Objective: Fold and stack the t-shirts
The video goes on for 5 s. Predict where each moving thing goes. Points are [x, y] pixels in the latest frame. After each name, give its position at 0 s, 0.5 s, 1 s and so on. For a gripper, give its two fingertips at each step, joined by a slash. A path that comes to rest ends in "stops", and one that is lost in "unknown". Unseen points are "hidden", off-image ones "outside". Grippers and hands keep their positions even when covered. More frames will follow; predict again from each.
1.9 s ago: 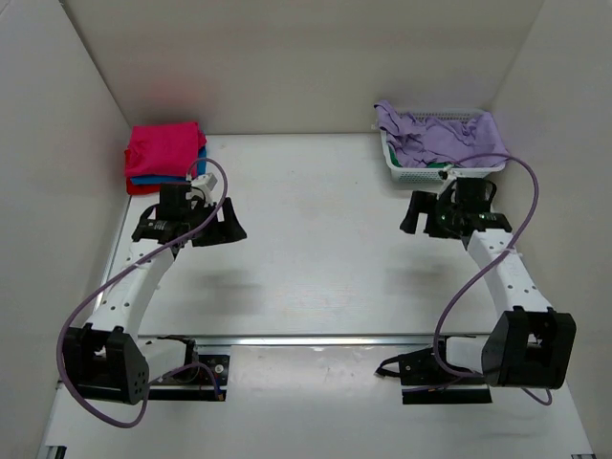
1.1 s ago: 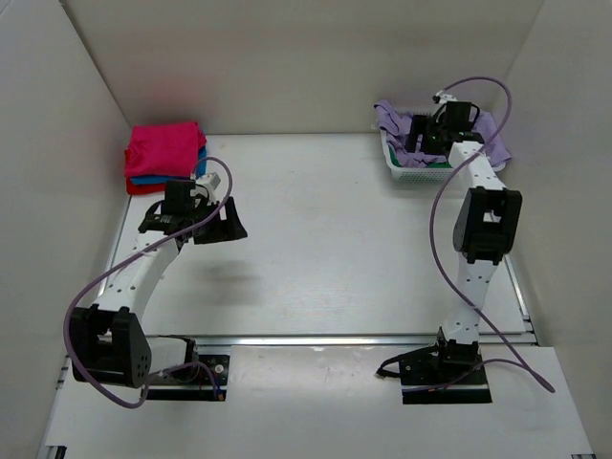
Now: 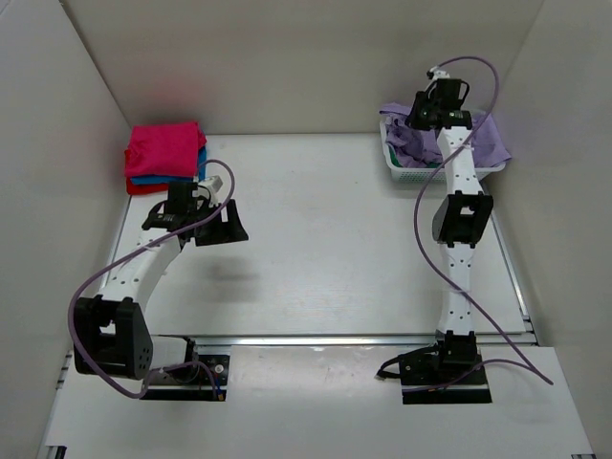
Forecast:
purple t-shirt: [446, 138] [453, 123] [400, 185] [345, 250] [341, 253] [341, 253] [341, 253] [333, 258] [325, 261] [333, 236] [323, 203]
robot's left gripper: [223, 238]/[248, 235] [213, 213]/[240, 212] [199, 211]/[230, 211] [230, 272]/[256, 271] [262, 271]/[287, 269] [281, 257]/[300, 257] [286, 259]/[290, 260] [272, 264]/[272, 264] [246, 273]/[246, 273] [232, 267]/[232, 267] [181, 203]/[181, 203]
robot's right gripper: [408, 121]/[409, 121] [437, 62]/[438, 61] [335, 158]/[335, 158] [344, 188]/[362, 184] [377, 228]/[395, 226] [390, 227]/[408, 228] [401, 228]/[420, 229] [391, 247]/[412, 248] [385, 242]/[407, 243] [386, 240]/[386, 240] [451, 163]/[451, 163]

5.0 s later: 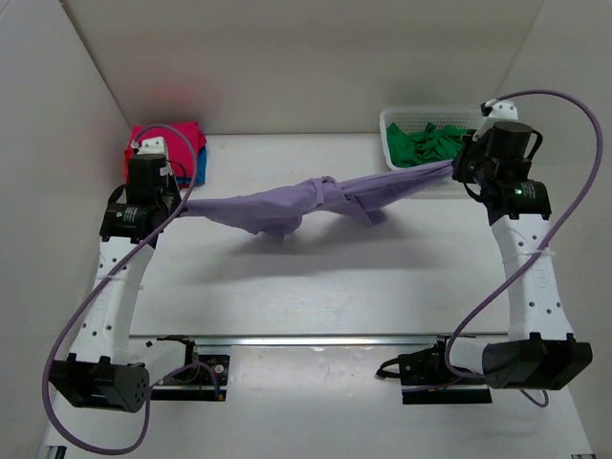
purple t-shirt: [318, 201] [330, 212] [330, 219] [312, 174] [402, 240] [441, 238] [368, 210] [362, 208] [361, 207] [363, 207] [341, 208]
robot's left gripper: [174, 197]/[174, 197] [130, 144]/[130, 144] [177, 180]/[177, 180] [151, 175]/[151, 175] [142, 163]/[142, 163] [256, 226]/[262, 227] [312, 240]/[326, 249] [304, 236]/[321, 242] [309, 244]/[326, 251] [346, 216]/[346, 216] [247, 91]/[248, 91]
robot's right gripper: [457, 162]/[457, 162] [500, 145]/[500, 145] [454, 176]/[454, 176] [470, 169]/[470, 169] [502, 167]/[502, 167] [424, 155]/[424, 155] [403, 110]/[403, 110] [395, 109]/[395, 109] [392, 108]/[392, 108] [394, 108]/[394, 108] [447, 99]/[447, 99]

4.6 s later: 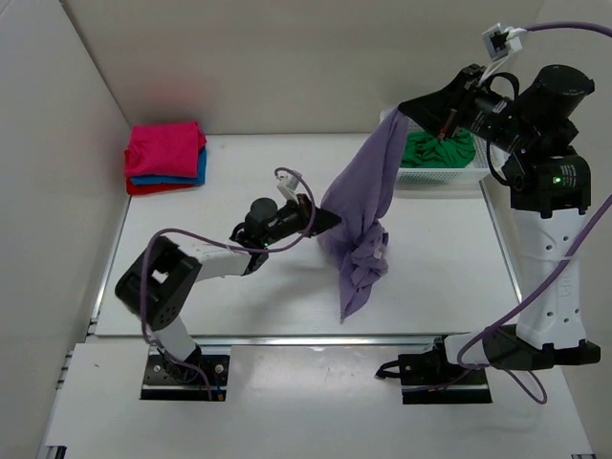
purple t-shirt: [363, 208] [336, 208] [309, 208] [291, 216] [303, 227] [327, 238] stops
robot's left gripper: [338, 215]/[338, 215] [238, 77]/[240, 78] [222, 131]/[226, 132] [221, 182]/[225, 183] [235, 178]/[239, 178] [241, 226]/[258, 222] [246, 276]/[266, 276] [256, 287]/[275, 286] [262, 279]/[262, 279] [253, 228]/[254, 228] [244, 229]/[245, 228]
robot's right gripper: [402, 106]/[402, 106] [449, 105]/[449, 105] [452, 131]/[452, 131] [432, 188]/[432, 188] [424, 151]/[424, 151] [398, 172]/[398, 172] [395, 175]/[395, 175] [393, 182]/[393, 182] [387, 208]/[389, 208] [342, 250]/[352, 245] [309, 303]/[319, 296]

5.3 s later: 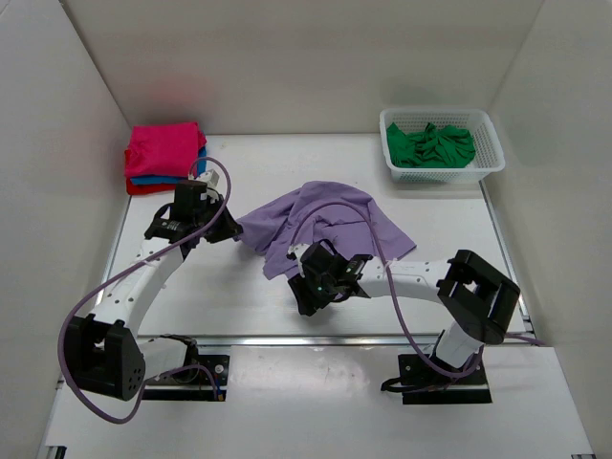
purple t-shirt: [327, 238] [316, 234] [320, 203] [315, 181] [297, 166] [285, 132] [274, 98] [283, 121] [290, 183] [292, 201] [291, 212]
robot's left gripper: [241, 228]/[242, 228] [214, 207]/[215, 206] [158, 104]/[159, 104] [150, 110]/[151, 109] [134, 46]/[135, 45] [155, 53]/[156, 53] [130, 40]/[130, 39] [196, 76]/[197, 75] [208, 191]/[209, 190] [212, 245]/[213, 245] [215, 281]/[216, 281]
robot's right gripper: [301, 311]/[311, 303] [312, 297]/[312, 297] [428, 140]/[428, 140] [454, 144]/[454, 144] [472, 117]/[472, 117] [420, 102]/[420, 102] [417, 58]/[417, 58] [398, 95]/[398, 95] [401, 199]/[401, 199] [402, 235]/[402, 235] [403, 254]/[403, 254]

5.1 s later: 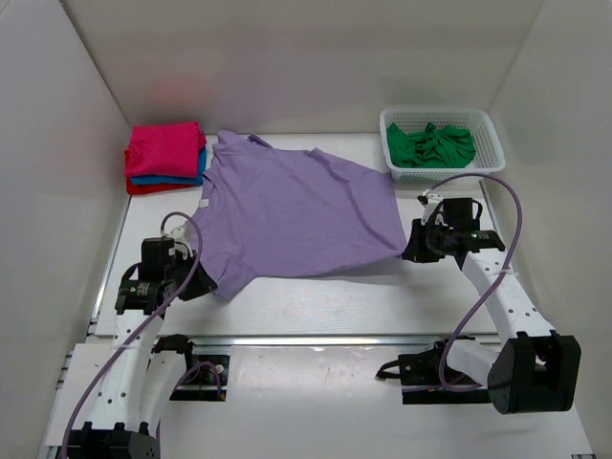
purple t-shirt: [291, 214] [292, 221] [293, 234] [294, 236] [289, 216] [274, 183] [247, 177] [262, 205] [268, 145] [258, 141] [252, 179]
robot's left gripper: [216, 282]/[217, 282] [223, 297]/[224, 296] [216, 303]/[217, 303] [213, 287]/[214, 287] [204, 237]/[205, 236] [161, 92]/[162, 92] [79, 84]/[80, 83] [136, 47]/[137, 46] [121, 56]/[122, 55] [121, 57]/[123, 56] [37, 46]/[39, 45]
robot's right gripper: [404, 256]/[404, 256] [405, 268]/[405, 268] [404, 290]/[404, 290] [408, 299]/[408, 299] [406, 210]/[406, 210] [421, 117]/[421, 117] [446, 104]/[446, 104] [413, 93]/[413, 93] [408, 64]/[408, 64] [405, 79]/[405, 79] [438, 71]/[438, 71]

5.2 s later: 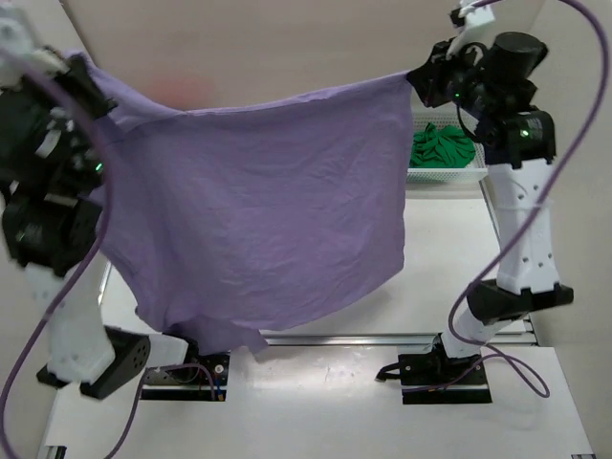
purple t-shirt: [251, 206] [251, 162] [243, 107] [278, 193] [292, 236] [293, 240] [294, 244] [294, 240] [295, 233] stops
robot's left gripper: [89, 37]/[91, 36] [124, 40]/[126, 40] [116, 34]/[118, 34] [202, 224]/[203, 223] [212, 298]/[213, 298] [210, 313]/[212, 313] [209, 302]/[211, 301] [209, 249]/[210, 249] [203, 227]/[204, 227] [204, 221]/[205, 220] [207, 218]/[208, 217]
robot's right gripper: [410, 76]/[410, 76] [391, 56]/[391, 56] [405, 53]/[405, 53] [396, 198]/[396, 198] [399, 285]/[399, 285] [407, 302]/[407, 302] [410, 313]/[410, 313] [405, 288]/[405, 288] [402, 274]/[402, 274] [407, 269]/[407, 269] [402, 254]/[402, 254]

